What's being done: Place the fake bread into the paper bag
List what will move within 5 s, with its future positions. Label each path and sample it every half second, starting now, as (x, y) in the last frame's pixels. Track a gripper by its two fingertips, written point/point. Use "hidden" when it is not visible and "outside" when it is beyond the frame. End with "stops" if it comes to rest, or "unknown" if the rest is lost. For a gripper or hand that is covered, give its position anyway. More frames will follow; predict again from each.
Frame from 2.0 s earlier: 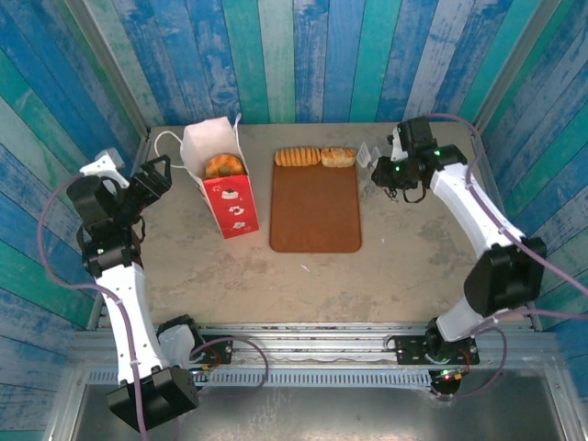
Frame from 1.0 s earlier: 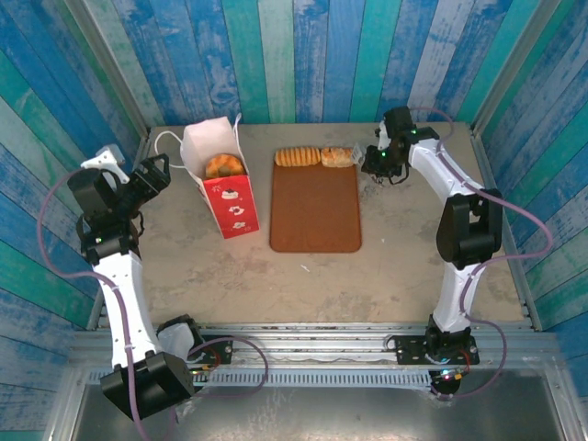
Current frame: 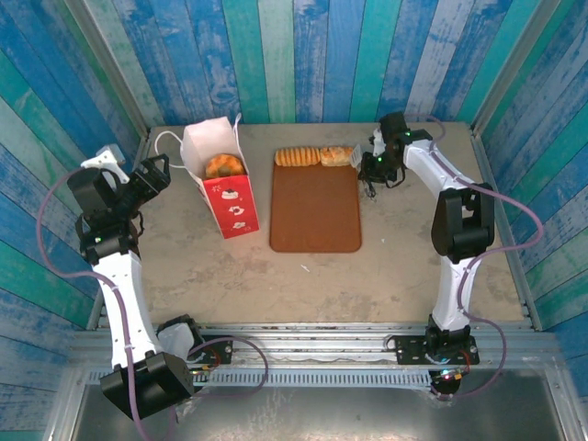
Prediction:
golden braided bread: (337, 156) (344, 155) (342, 130) (279, 124) (217, 118) (194, 142) (210, 154) hidden hidden hidden hidden
metal serving tongs: (362, 167) (373, 166) (378, 156) (325, 152) (273, 148) (246, 165) (254, 171) (254, 165) (253, 156) (267, 149) (342, 151)
robot's left gripper: (142, 173)/(165, 157) (140, 171)/(164, 155) (137, 161)/(160, 143) (146, 152)/(164, 137) (154, 151)/(163, 143) (155, 151)/(155, 151) (149, 157)/(150, 156) (151, 158)/(152, 157) (152, 157)/(155, 154) (124, 139)/(146, 124) (116, 138)/(141, 125)
robot's right gripper: (360, 178)/(365, 179) (370, 174)/(375, 175) (373, 165)/(379, 166) (345, 140)/(351, 140) (274, 153)/(280, 152) (246, 176)/(251, 175) (255, 182)/(261, 181) (253, 183)/(263, 181) (251, 182)/(262, 180) (266, 153)/(276, 150) (347, 156)/(358, 155)

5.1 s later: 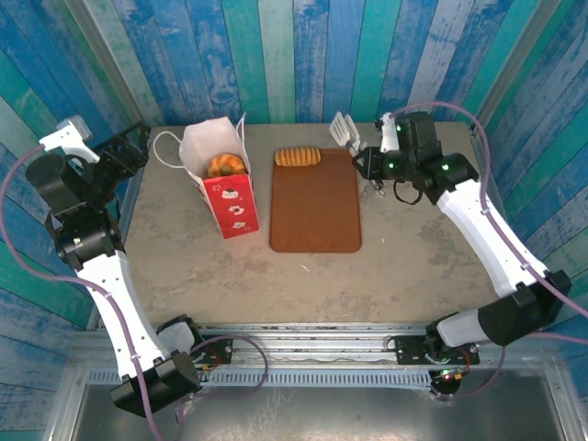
long ridged bread: (298, 157) (298, 157) (298, 157) (298, 157) (297, 156) (298, 156) (299, 157) (300, 159) (305, 133) (310, 101) (243, 85)
metal serving tongs: (357, 152) (348, 165) (342, 163) (339, 164) (335, 163) (333, 164) (334, 169) (334, 174) (343, 157) (355, 134) (302, 124)
robot's left gripper: (116, 138)/(141, 125) (115, 140)/(141, 126) (116, 141)/(141, 127) (117, 142)/(142, 127) (117, 142)/(142, 127) (117, 142)/(142, 127) (117, 143)/(142, 128) (120, 146)/(144, 131) (119, 147)/(144, 131) (130, 150)/(151, 134) (148, 153)/(159, 140)
robot's right gripper: (354, 160)/(364, 160) (347, 170)/(355, 173) (339, 169)/(346, 171) (337, 170)/(345, 173) (334, 170)/(342, 173) (331, 170)/(339, 173) (332, 178)/(340, 181) (332, 181)/(335, 183) (344, 173)/(348, 174) (355, 144)/(359, 146) (304, 132)/(308, 132)

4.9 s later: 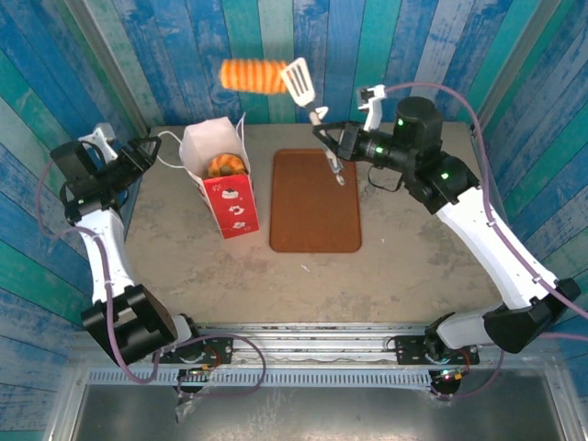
long ridged bread: (255, 76) (194, 119) (207, 140) (218, 153) (230, 165) stops
metal serving tongs: (313, 118) (254, 149) (258, 162) (261, 166) (264, 170) (284, 150) (305, 131) (345, 173) (345, 230) (341, 247) (342, 254)
robot's left gripper: (146, 153)/(159, 140) (164, 147)/(166, 145) (160, 148)/(160, 148) (159, 148)/(159, 148) (159, 148)/(159, 148) (159, 147)/(164, 142) (136, 137)/(157, 123) (139, 161)/(168, 151) (173, 217)/(197, 206) (167, 219)/(192, 205) (155, 221)/(180, 202)
robot's right gripper: (316, 130)/(320, 130) (256, 157)/(260, 157) (258, 170)/(263, 171) (265, 178)/(270, 178) (263, 179)/(273, 179) (259, 171)/(270, 171) (293, 144)/(303, 144) (343, 189)/(356, 188) (339, 242)/(352, 238) (336, 259)/(352, 255) (335, 267)/(358, 260)

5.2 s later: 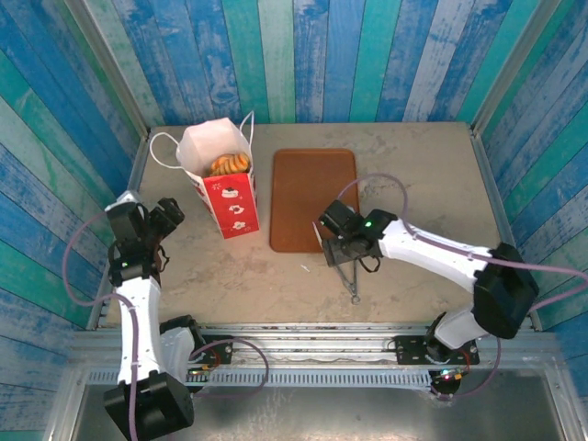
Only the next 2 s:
robot's left gripper: (150, 221)/(174, 201) (140, 221)/(162, 198) (144, 213)/(167, 192) (159, 206)/(187, 192) (174, 205)/(203, 198)
robot's right gripper: (331, 254)/(359, 246) (395, 201)/(433, 204) (416, 205)/(451, 210) (406, 197)/(439, 199) (402, 195)/(434, 195)

